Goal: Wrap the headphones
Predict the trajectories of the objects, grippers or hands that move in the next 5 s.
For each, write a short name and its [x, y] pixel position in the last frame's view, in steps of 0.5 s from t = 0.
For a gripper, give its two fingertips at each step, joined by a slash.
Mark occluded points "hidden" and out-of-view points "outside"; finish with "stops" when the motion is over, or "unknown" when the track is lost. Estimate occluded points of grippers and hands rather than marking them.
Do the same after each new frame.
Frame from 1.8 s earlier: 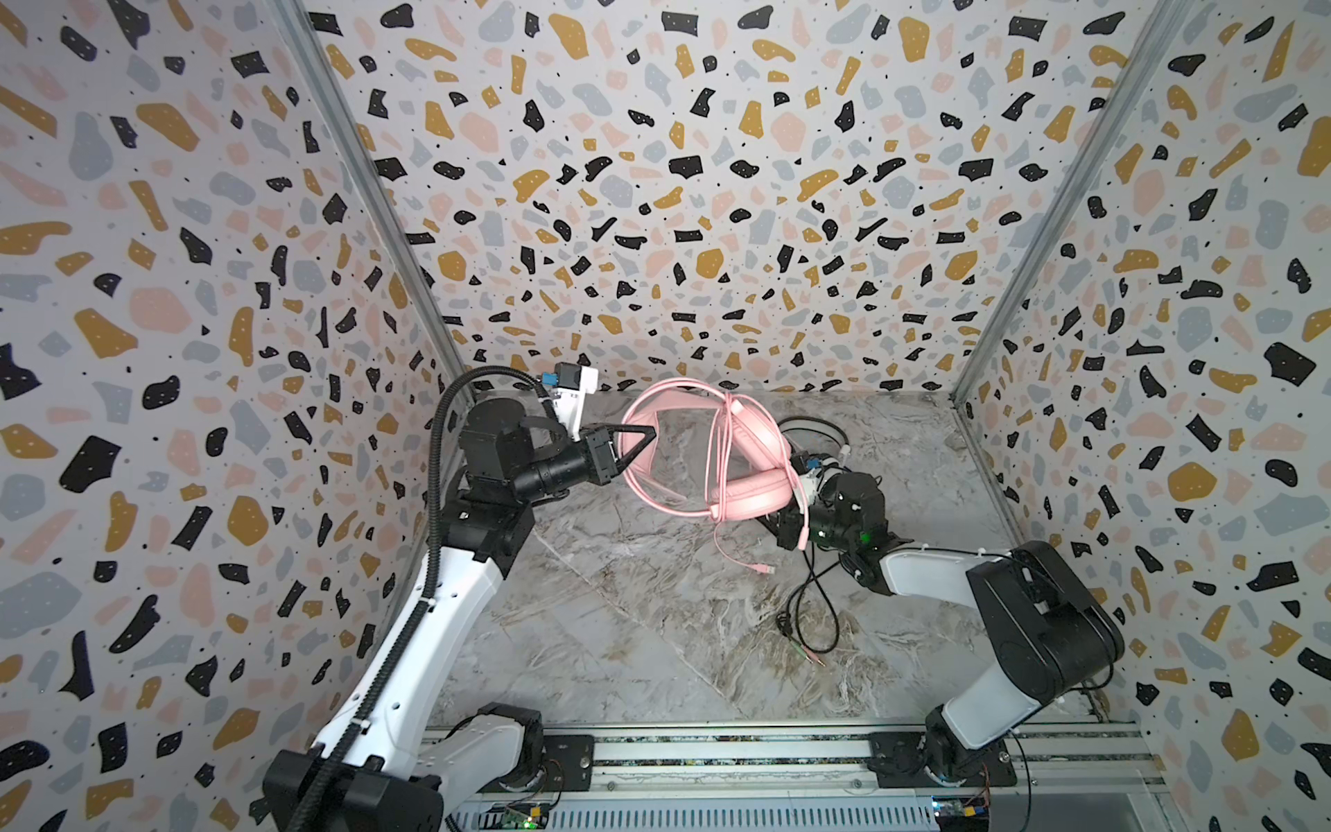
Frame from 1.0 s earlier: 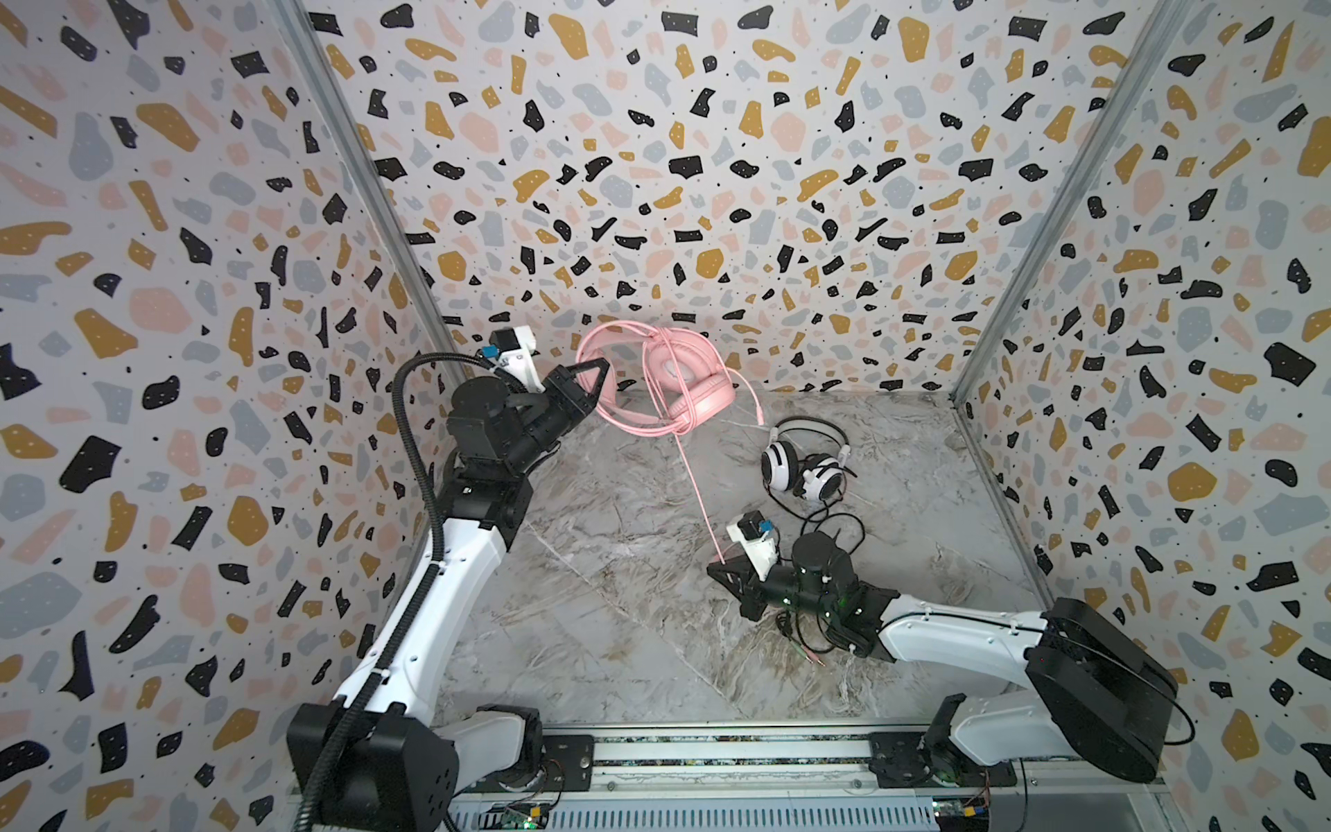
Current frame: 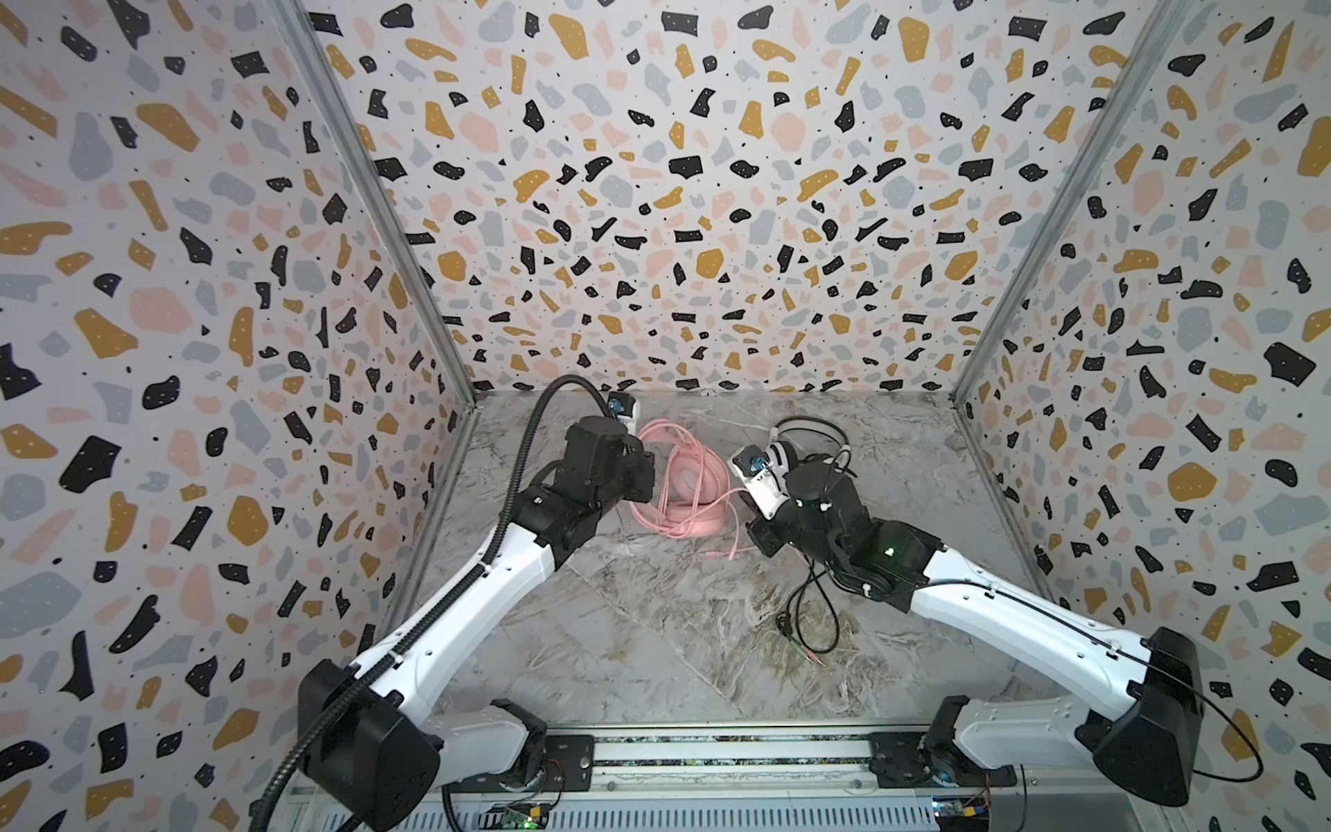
pink headphones: [682, 480] [687, 506] [708, 523] [712, 506] [715, 496] [719, 490] [722, 493] [722, 509] [736, 530] [744, 508] [754, 457]
robot's left gripper: [639, 455]/[642, 455] [659, 471]/[661, 473] [679, 483]/[681, 485] [677, 467]/[679, 468] [678, 451]/[680, 452] [680, 451]/[682, 452] [681, 457]/[682, 458] [682, 476]/[683, 476] [700, 493]/[702, 493] [703, 473]/[704, 474] [707, 434]/[708, 434]
robot's right gripper: [742, 493]/[744, 491] [772, 456]/[779, 451] [772, 440]/[779, 436] [790, 487]/[807, 479] [749, 529]/[772, 512] [727, 489]/[744, 477] [754, 454]/[755, 454] [780, 352]/[781, 351] [763, 333]/[764, 333] [751, 404]/[752, 403] [743, 447]/[744, 446]

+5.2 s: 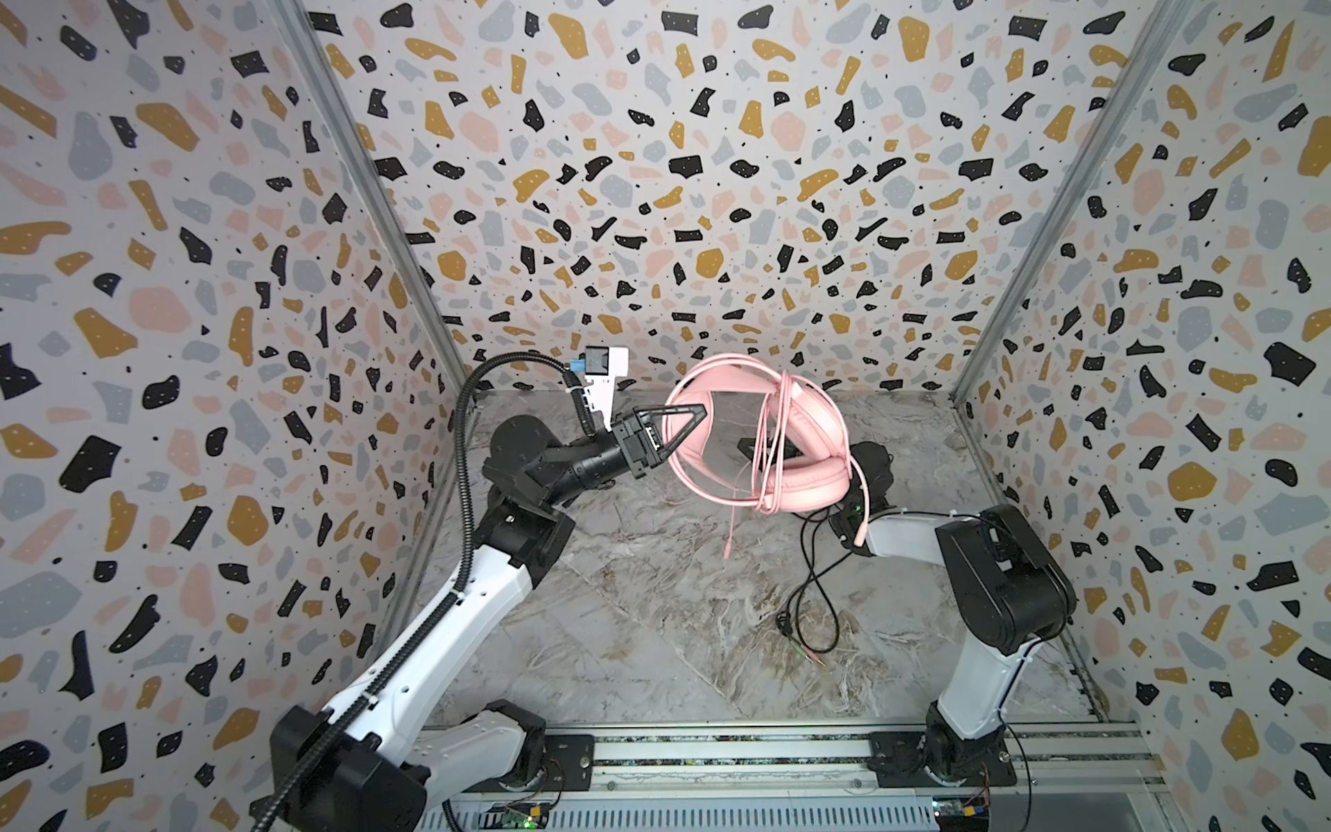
pink headphones: [759, 435] [759, 393] [757, 376] [724, 350] [681, 362] [663, 428] [682, 469] [702, 499] [717, 521] [726, 521] [724, 509]
robot's left gripper: [703, 410]/[704, 410] [690, 379]/[690, 379] [686, 362]/[686, 362] [660, 344]/[660, 344] [624, 350]/[625, 350] [617, 415]/[619, 415] [655, 461]/[657, 462] [668, 487]/[669, 487] [683, 496]/[685, 496] [692, 493]/[693, 493] [698, 484]/[699, 484]
robot's right gripper: [738, 444]/[739, 443] [712, 451]/[712, 450] [692, 470]/[693, 468] [678, 488]/[678, 487] [687, 516]/[688, 515] [701, 508]/[703, 507] [732, 471]/[735, 469] [743, 457]/[747, 453] [758, 450]/[765, 444] [761, 459]/[769, 449] [762, 468]/[772, 449]

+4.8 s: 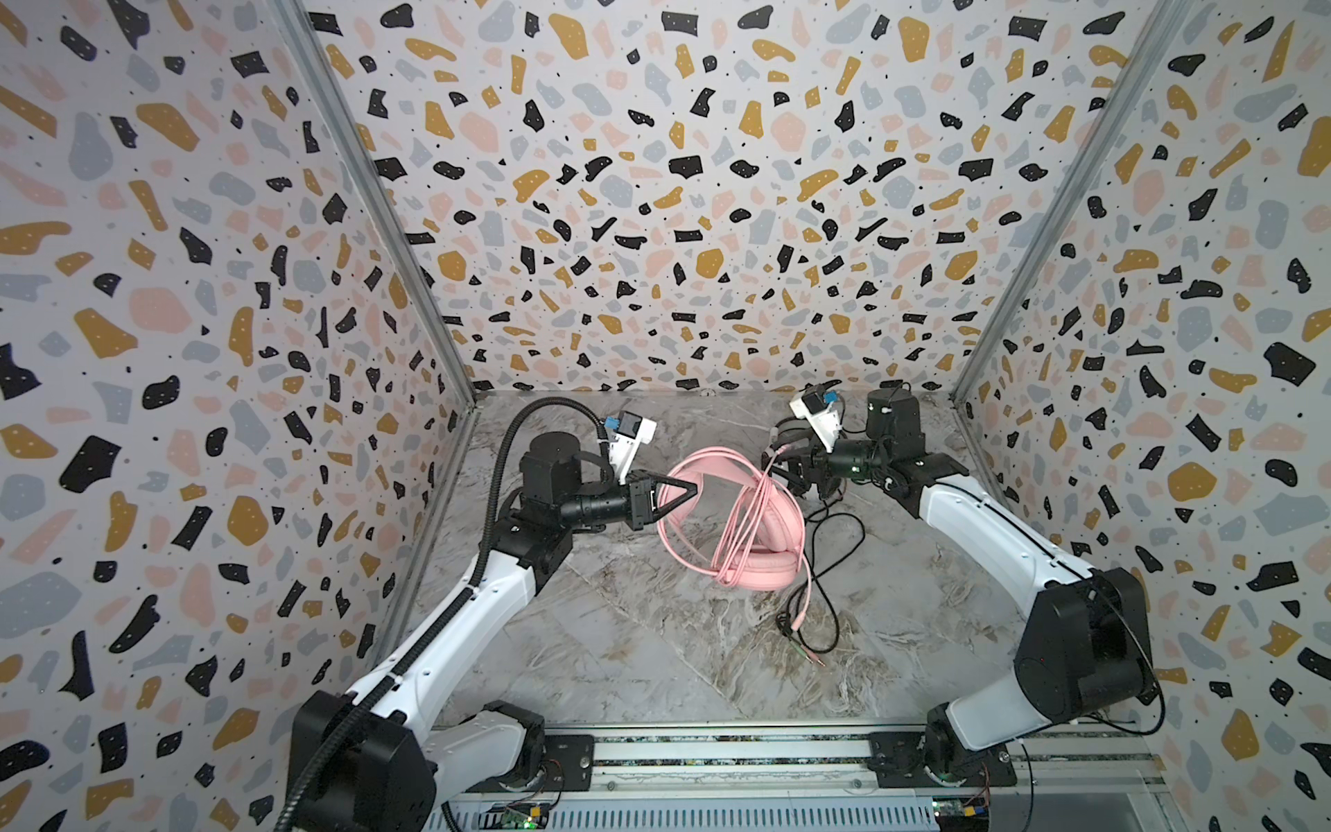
pink headphones: [732, 520] [712, 493] [692, 466] [671, 467] [643, 470] [614, 468] [596, 463] [586, 456] stops
robot's left gripper: [696, 490]/[697, 490] [694, 466]/[695, 467] [659, 436]/[660, 436] [627, 458]/[629, 458] [604, 463]/[605, 462] [578, 474]/[579, 472] [552, 466]/[553, 465] [550, 480]/[556, 469] [523, 501]/[547, 470] [490, 477]/[525, 447] [500, 502]/[544, 479]
robot's right gripper: [763, 463]/[772, 448] [764, 482]/[775, 465] [789, 493]/[809, 484] [798, 529]/[823, 520] [787, 536]/[814, 525] [784, 537]/[811, 527] [784, 539]/[810, 528] [784, 538]/[811, 527] [785, 537]/[812, 526] [807, 521]/[835, 516] [838, 485]/[864, 491]

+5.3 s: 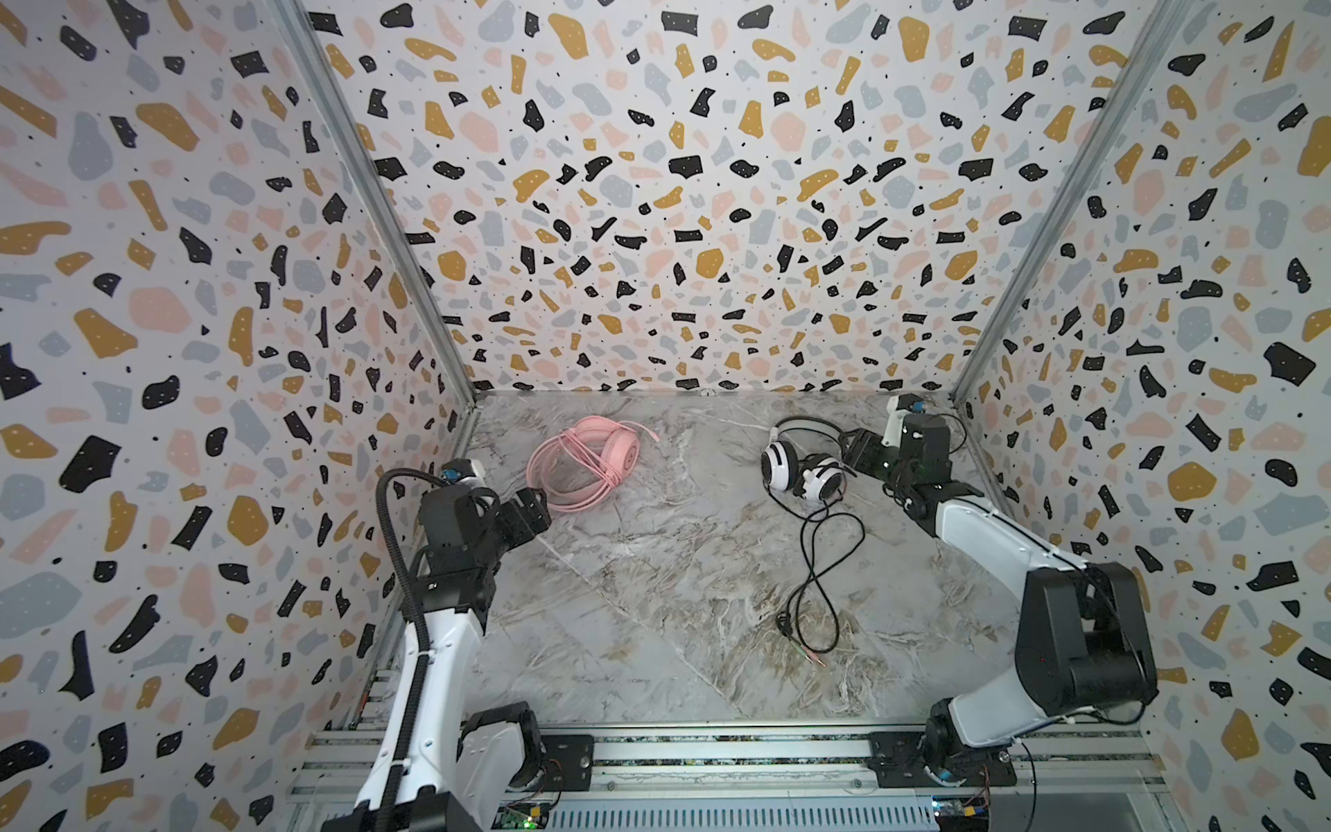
black and white headphones: [805, 462] [805, 462] [809, 464] [805, 478] [783, 513] [761, 546] [759, 550] [759, 551] [755, 552] [748, 557] [747, 565]
robot's left gripper: [499, 515]/[544, 494] [518, 511]/[559, 496] [533, 510]/[570, 498] [547, 511]/[582, 501] [592, 519]/[628, 518] [685, 487]/[722, 503] [706, 475]/[741, 499] [713, 481]/[746, 507] [712, 498]/[739, 524] [720, 488]/[741, 510] [718, 500]/[722, 504]
robot's right gripper: [840, 436]/[865, 446] [835, 438]/[857, 451] [830, 451]/[841, 457] [839, 453]/[847, 455] [799, 494]/[807, 494] [782, 503]/[791, 501] [781, 504]/[790, 502] [777, 505]/[786, 503] [775, 505]/[784, 502] [763, 512]/[772, 508] [762, 510]/[770, 506]

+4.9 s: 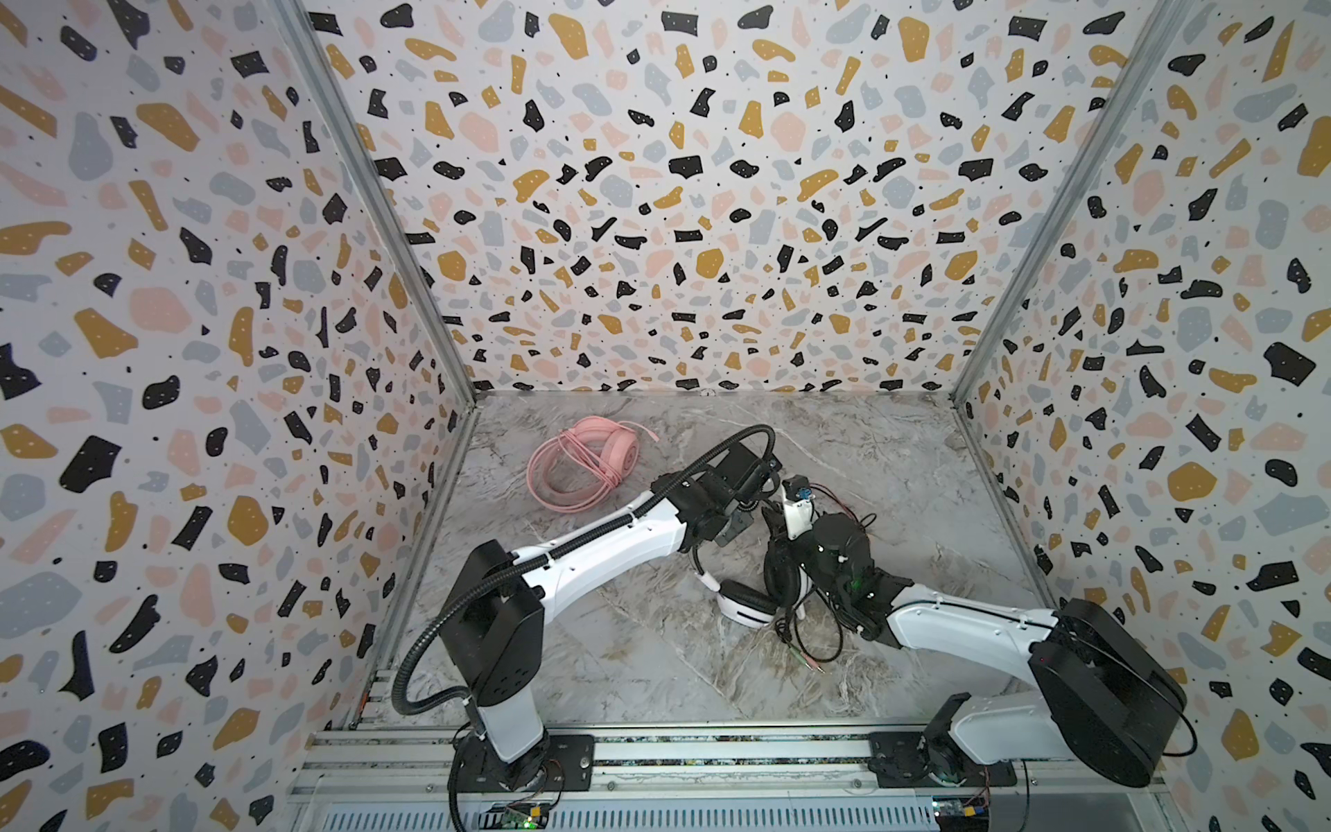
black and white headphones: [749, 566] [740, 564] [699, 499] [695, 483] [691, 489] [692, 492] [673, 480] [657, 457] [650, 418] [648, 370] [646, 321]
robot's left gripper: [720, 499]/[724, 505] [707, 496]/[709, 499] [652, 456]/[655, 457] [641, 439]/[644, 440] [639, 444]/[641, 445] [643, 446]/[646, 447] [622, 449]/[625, 450] [592, 429]/[595, 428] [606, 422]/[609, 422] [606, 323]/[609, 322] [604, 313]/[606, 312]
robot's right gripper: [762, 510]/[770, 506] [761, 507]/[787, 495] [831, 494]/[861, 492] [796, 511]/[821, 501] [780, 508]/[805, 498] [760, 484]/[777, 473] [824, 454]/[826, 453] [822, 534]/[828, 532] [768, 552]/[789, 539] [765, 553]/[788, 541] [756, 554]/[776, 540]

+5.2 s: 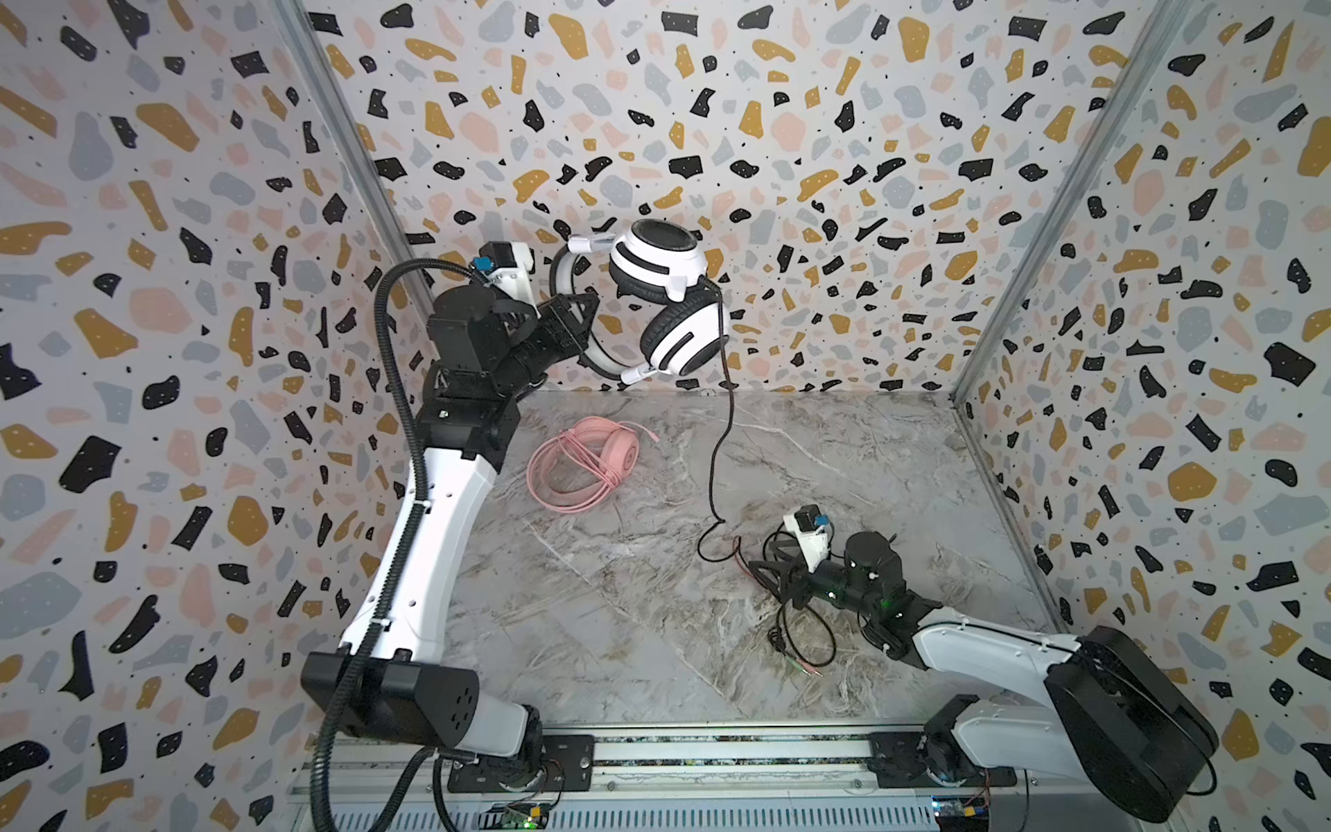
black and white headphones: [645, 302] [646, 306] [649, 312] [648, 313] [647, 311] [647, 310] [642, 323] [638, 373] [639, 389] [652, 402] [663, 414]
robot's left gripper: [599, 300]/[601, 299] [602, 305]/[605, 304] [604, 317]/[606, 316] [605, 322]/[607, 321] [607, 318]/[609, 316] [607, 317]/[609, 316] [598, 344]/[600, 343] [589, 395]/[591, 393] [586, 404]/[589, 403] [597, 416]/[599, 415] [620, 435]/[623, 434]
robot's right gripper: [749, 566]/[768, 548] [709, 549]/[727, 523] [728, 566]/[748, 541] [700, 566]/[715, 542] [708, 567]/[724, 541] [701, 562]/[713, 544] [722, 563]/[723, 562] [761, 553]/[762, 552] [859, 531]/[860, 531] [748, 544]/[749, 544] [736, 490]/[738, 489]

